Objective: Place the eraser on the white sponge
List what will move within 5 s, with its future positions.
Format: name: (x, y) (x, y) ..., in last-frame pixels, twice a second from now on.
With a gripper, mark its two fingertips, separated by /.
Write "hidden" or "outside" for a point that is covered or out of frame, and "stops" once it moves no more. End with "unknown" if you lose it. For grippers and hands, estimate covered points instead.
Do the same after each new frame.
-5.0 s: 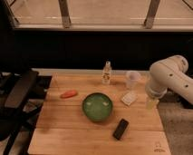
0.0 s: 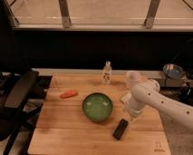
black eraser: (121, 129) (120, 129) (120, 128) (120, 127) (120, 126) (120, 126) (120, 125) (119, 124) (119, 124) stops
robot's right gripper: (131, 125)/(120, 113) (134, 131)/(117, 114) (132, 137)/(115, 122) (132, 135)/(115, 119) (131, 134)/(115, 118) (131, 133)/(114, 118) (126, 130)/(118, 122) (124, 127)/(120, 123) (125, 126)/(118, 118) (126, 125)/(118, 117) (125, 122)/(119, 117)

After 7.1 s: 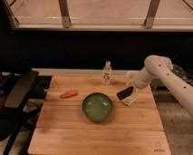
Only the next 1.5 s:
black eraser: (125, 93) (125, 95) (128, 95) (130, 96)
robot's right gripper: (130, 92)/(129, 91) (129, 94)/(129, 93) (133, 94)/(132, 93) (135, 98)/(133, 91)

